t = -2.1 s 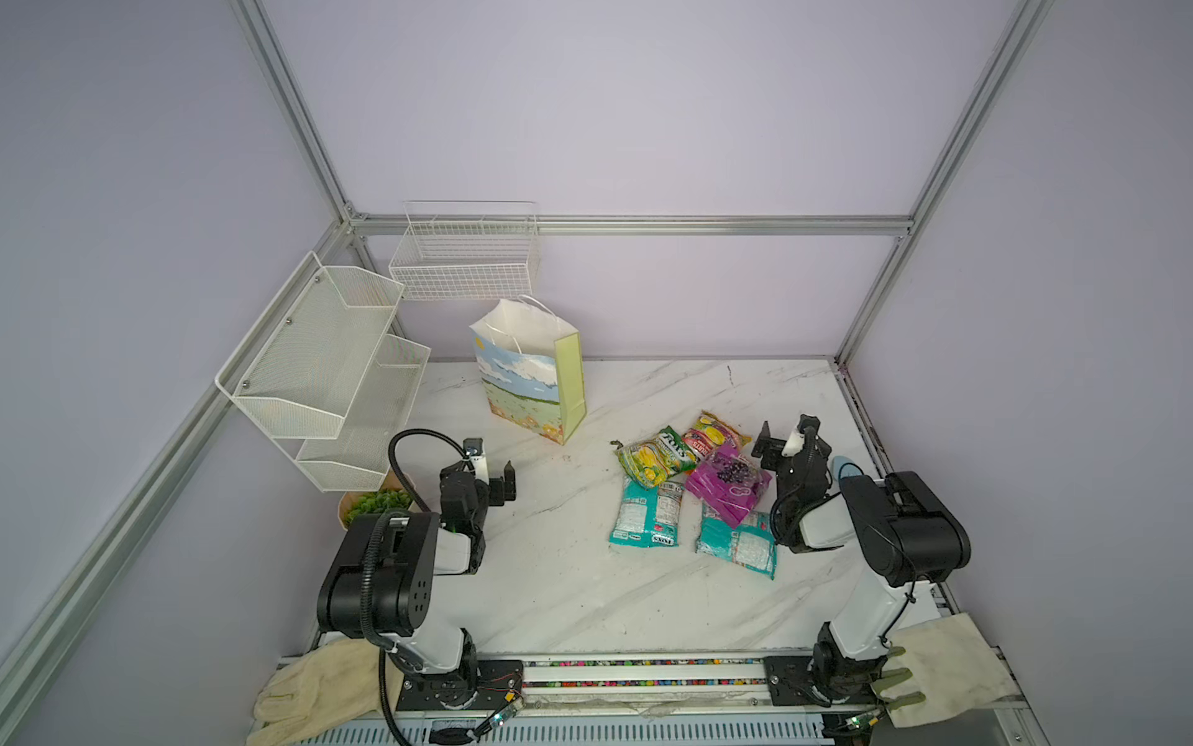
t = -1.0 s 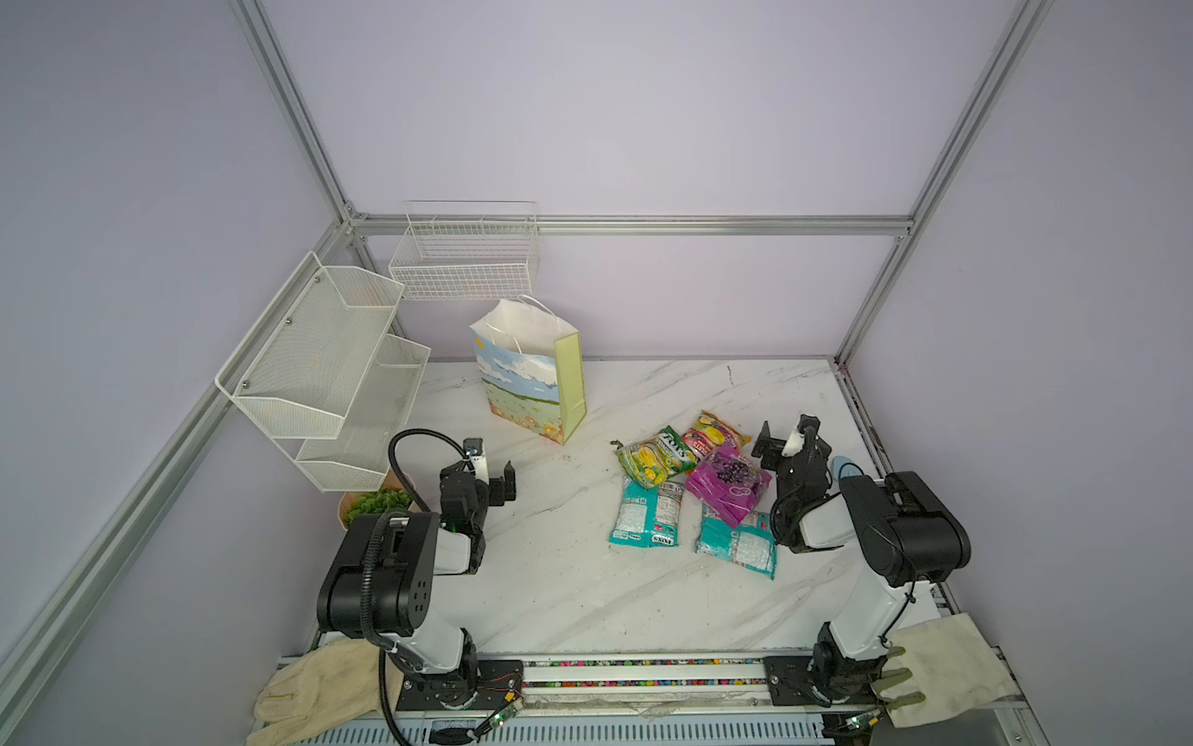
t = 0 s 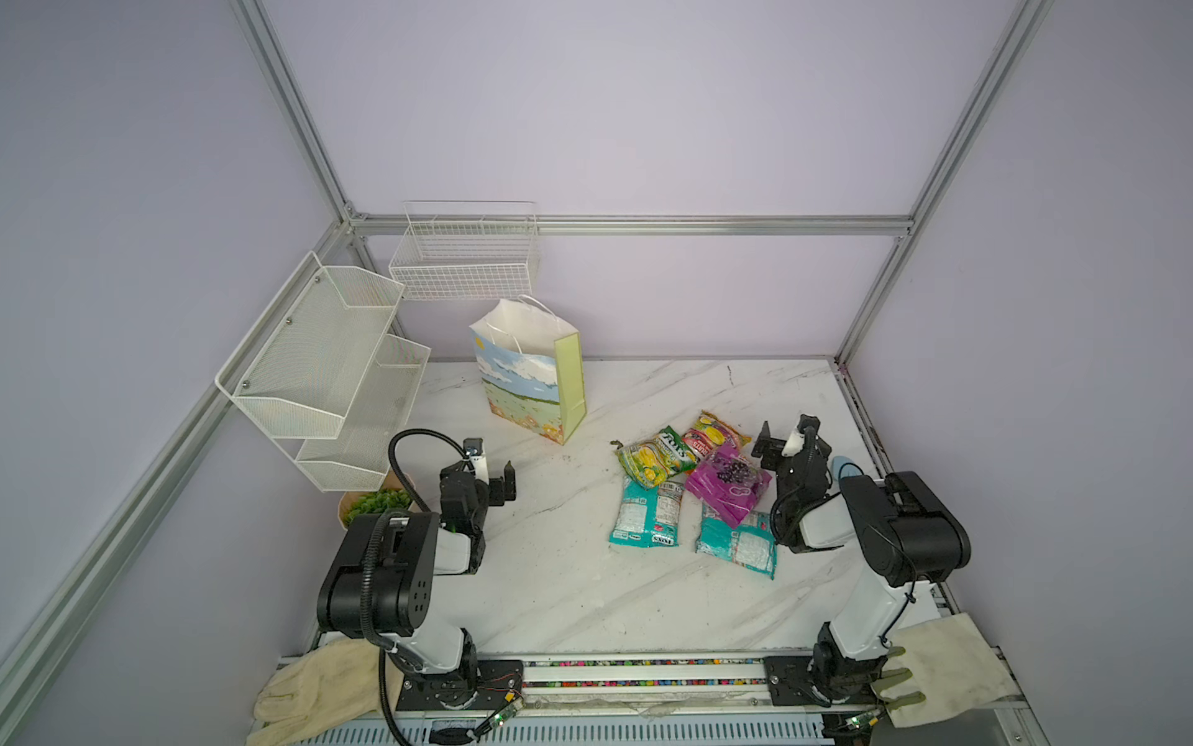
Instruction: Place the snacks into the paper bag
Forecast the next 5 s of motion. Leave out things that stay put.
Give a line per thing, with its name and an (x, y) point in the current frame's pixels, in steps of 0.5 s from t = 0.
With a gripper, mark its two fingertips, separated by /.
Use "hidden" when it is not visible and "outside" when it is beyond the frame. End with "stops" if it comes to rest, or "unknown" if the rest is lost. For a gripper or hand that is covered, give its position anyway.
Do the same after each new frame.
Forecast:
robot's left gripper: (463, 462)/(508, 463) (463, 462)/(509, 463) (459, 465)/(505, 464) (423, 437)/(474, 424) (440, 460)/(489, 440) (454, 426)/(498, 402) (473, 407)/(511, 379) (483, 380)/(520, 349) (486, 376)/(522, 345) (497, 356)/(531, 326) (500, 354)/(533, 329)
robot's right gripper: (766, 424)/(810, 432) (766, 424)/(810, 432) (766, 424)/(810, 432) (766, 424)/(810, 432) (766, 424)/(810, 432) (766, 424)/(810, 432) (763, 391)/(808, 402) (737, 425)/(768, 436) (718, 435)/(738, 453) (733, 436)/(744, 449) (741, 447)/(754, 461)

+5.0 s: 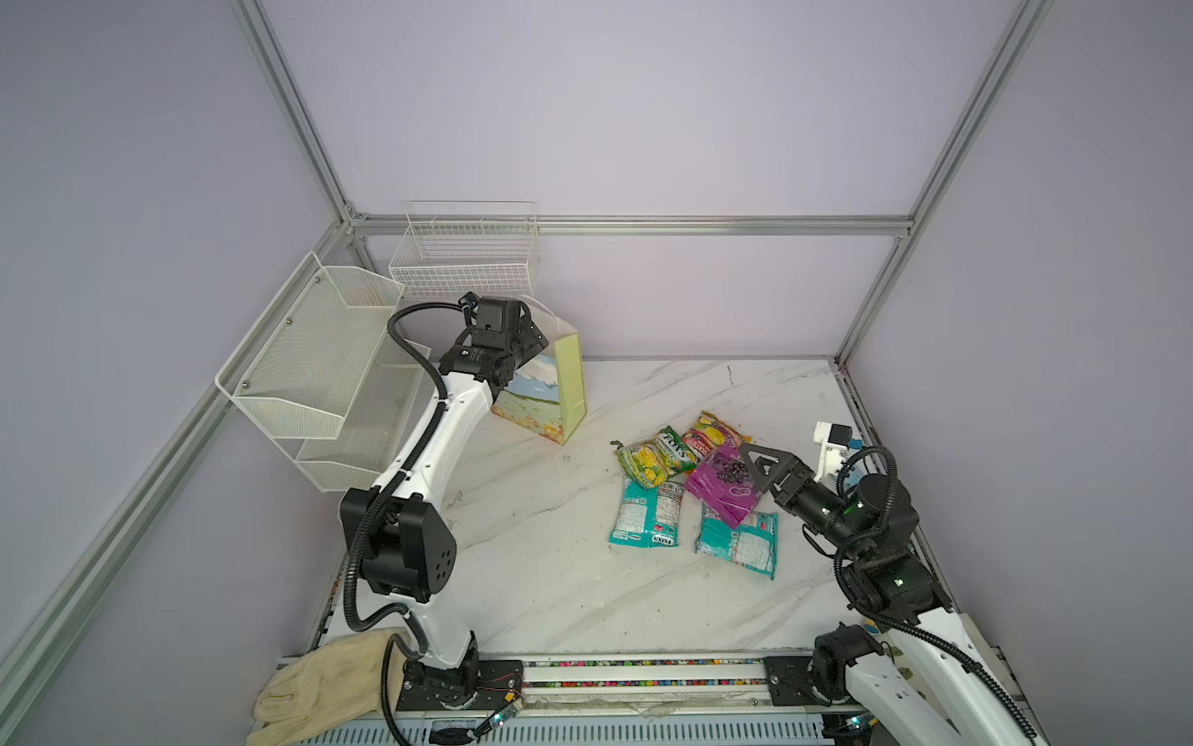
printed paper bag: (531, 371) (531, 373) (525, 383) (516, 406) (521, 430) (539, 448) (556, 460) (548, 474) (542, 479) (542, 483) (537, 492)
robot's left gripper: (500, 354)/(533, 330) (503, 355)/(523, 341) (504, 345)/(507, 343) (494, 341)/(496, 340) (503, 375)/(505, 374) (522, 398)/(524, 398) (538, 407)/(539, 407) (526, 446)/(539, 445) (510, 446)/(530, 443) (504, 430)/(530, 427) (514, 423)/(543, 420)

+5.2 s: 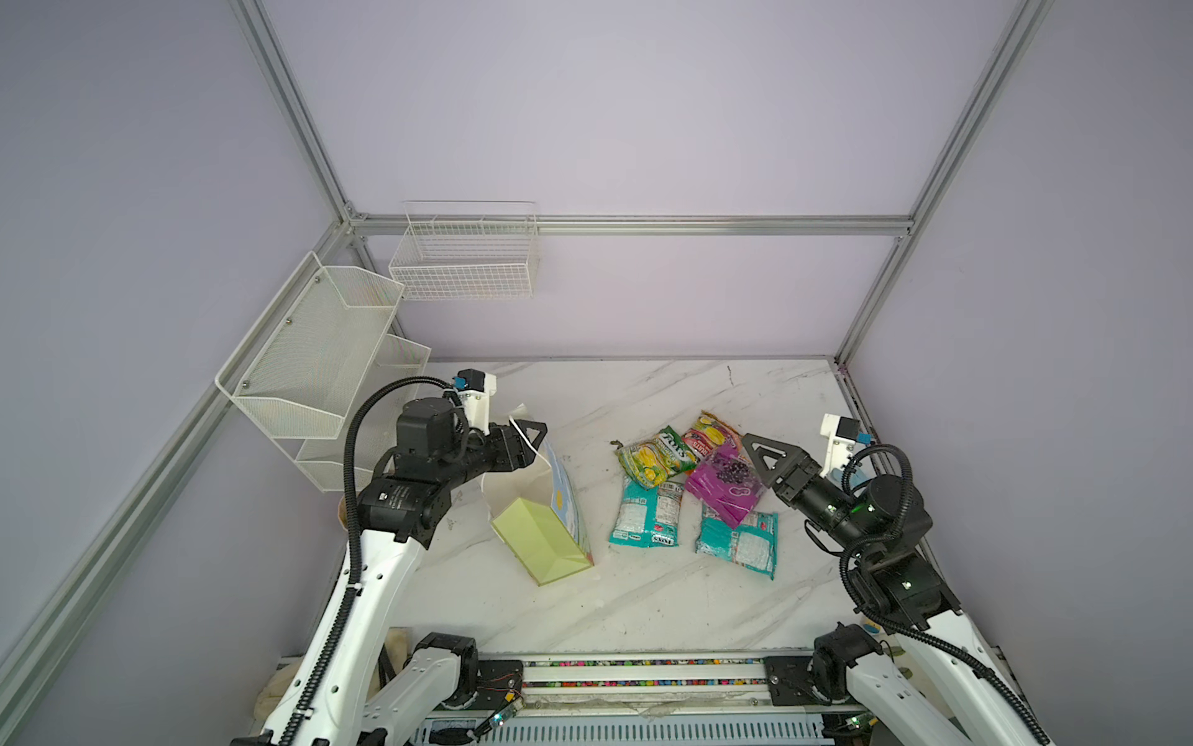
robot's left gripper: (513, 429)/(545, 427) (498, 449)/(544, 446) (495, 440)/(543, 438) (495, 438)/(531, 437) (495, 437)/(530, 436) (491, 426)/(525, 426) (492, 413)/(519, 412) (499, 411)/(517, 410) (503, 410)/(515, 410) (504, 407)/(514, 407) (511, 399)/(520, 399)
robot's right gripper: (744, 438)/(754, 452) (708, 439)/(728, 450) (605, 445)/(637, 434) (549, 461)/(585, 443) (528, 462)/(560, 447) (570, 444)/(578, 441) (578, 450)/(585, 448) (555, 459)/(596, 447) (516, 462)/(562, 441) (552, 433)/(555, 432) (577, 433)/(579, 433)

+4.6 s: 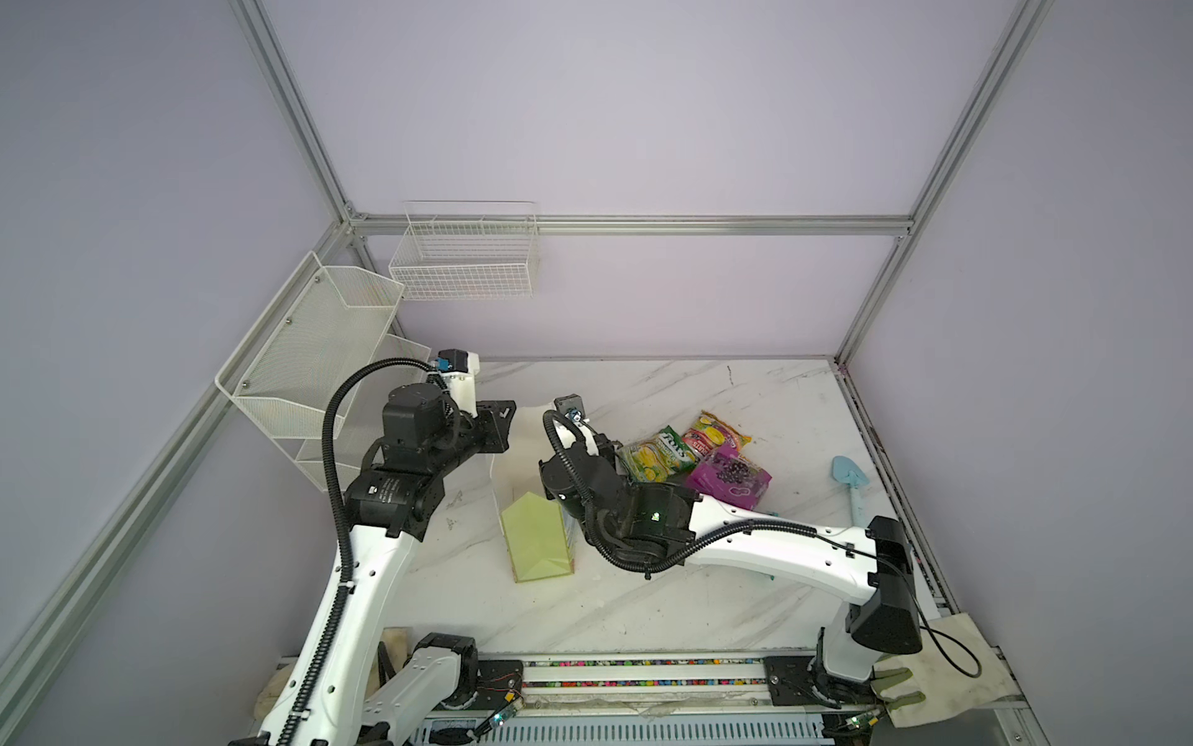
printed paper bag: (535, 492) (555, 493) (576, 494) (575, 493) (574, 492) (572, 492) (570, 491) (564, 478) (552, 460) (544, 461) (536, 462)
robot's left gripper: (504, 405)/(514, 404) (511, 399)/(520, 398) (507, 375)/(516, 374) (490, 381)/(529, 378) (480, 399)/(513, 398) (500, 412)/(521, 410) (516, 418)/(519, 418) (515, 403)/(517, 403) (508, 383)/(511, 383) stops
robot's right gripper: (557, 432)/(560, 432) (578, 438)/(580, 438) (578, 442)/(581, 441) (575, 436)/(578, 436) (575, 436)/(578, 436) (575, 436)/(578, 436) (575, 436)/(578, 436) (581, 421)/(584, 421) (570, 423)/(573, 423) (578, 418)/(580, 417) (563, 425)/(601, 417)

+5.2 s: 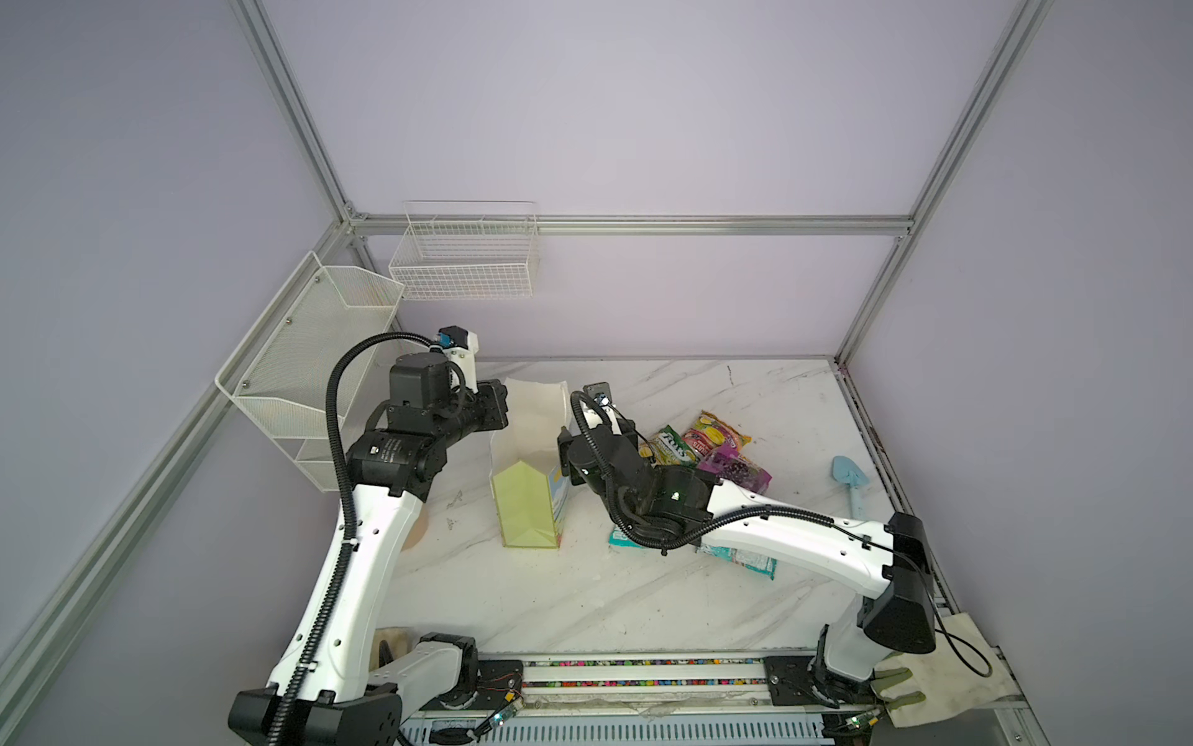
printed paper bag: (531, 463) (542, 459) (544, 459) (546, 459) (549, 460) (554, 463) (555, 463) (555, 463) stops
purple snack pouch: (727, 483) (727, 483) (727, 483) (727, 483) (724, 481) (719, 479) (699, 403) (672, 385) (627, 398) (585, 410) (561, 421)
robot's left gripper: (501, 390)/(506, 389) (504, 382)/(508, 381) (523, 383)/(525, 382) (527, 385)/(529, 385) (527, 384)/(529, 384) (530, 389)/(532, 389) (530, 389)/(531, 388) (530, 393)/(532, 393) stops
robot's right gripper: (562, 430)/(605, 421) (631, 409)/(684, 408) (654, 447)/(696, 442) (674, 473)/(714, 465) (697, 486)/(710, 483) (707, 463)/(709, 463) (721, 380)/(723, 380) (651, 336)/(653, 336) (578, 354)/(580, 354) (591, 384)/(592, 384) (564, 398)/(565, 399)

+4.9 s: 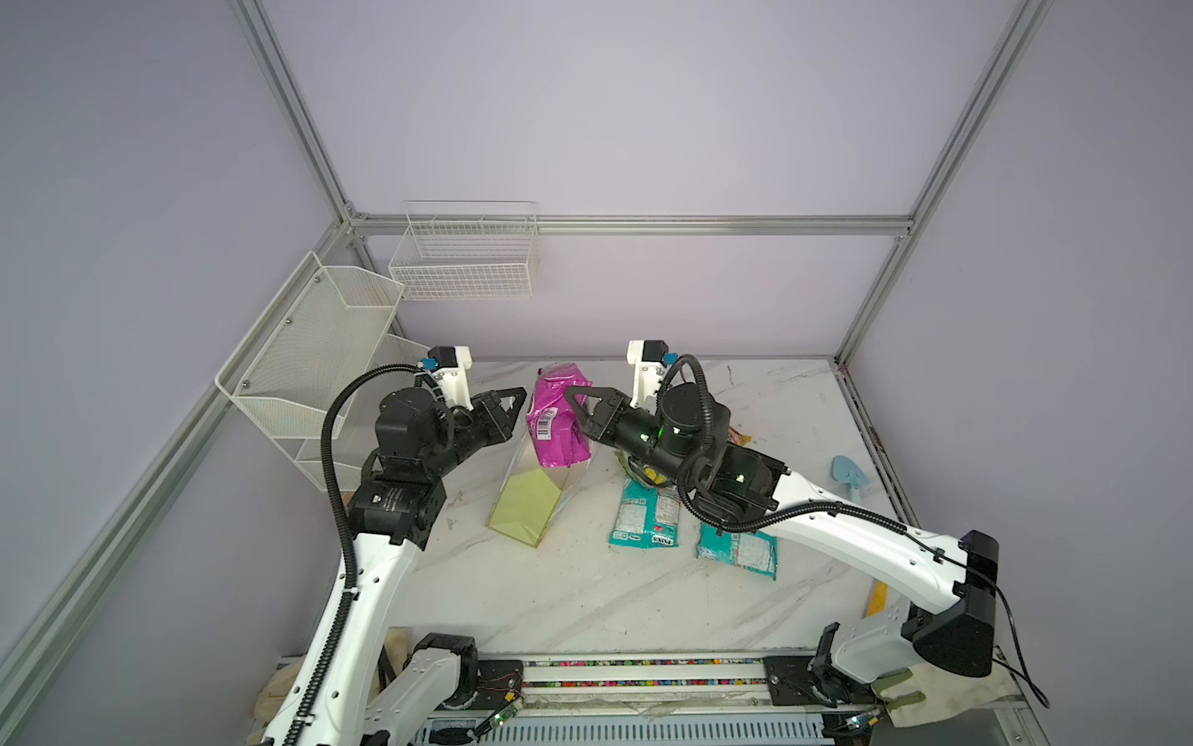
printed paper bag: (546, 463) (544, 464) (541, 466) (530, 470) (525, 472) (523, 472) (526, 471) (548, 469) (570, 466) (554, 476) (544, 477)
purple snack pouch: (561, 418) (559, 436) (552, 457) (534, 480) (528, 489) (528, 488) (533, 486) (554, 489) (574, 492) (556, 501) (552, 502)
robot's left gripper: (522, 392)/(523, 391) (515, 390)/(517, 390) (506, 388)/(508, 388) (499, 392)/(500, 391) (496, 391)/(497, 391) (497, 392)/(498, 391) (497, 395)/(499, 394) (504, 397)/(506, 396) (505, 395)/(506, 395) (501, 397)/(509, 393) (491, 402)/(516, 392)
robot's right gripper: (566, 391)/(567, 391) (564, 411)/(565, 412) (548, 402)/(558, 411) (543, 378)/(558, 389) (564, 390)/(590, 401) (533, 428)/(560, 435) (556, 413)/(557, 413) (593, 399)/(594, 400) (601, 403)/(603, 404) (596, 405)/(613, 411) (603, 414)/(632, 419)

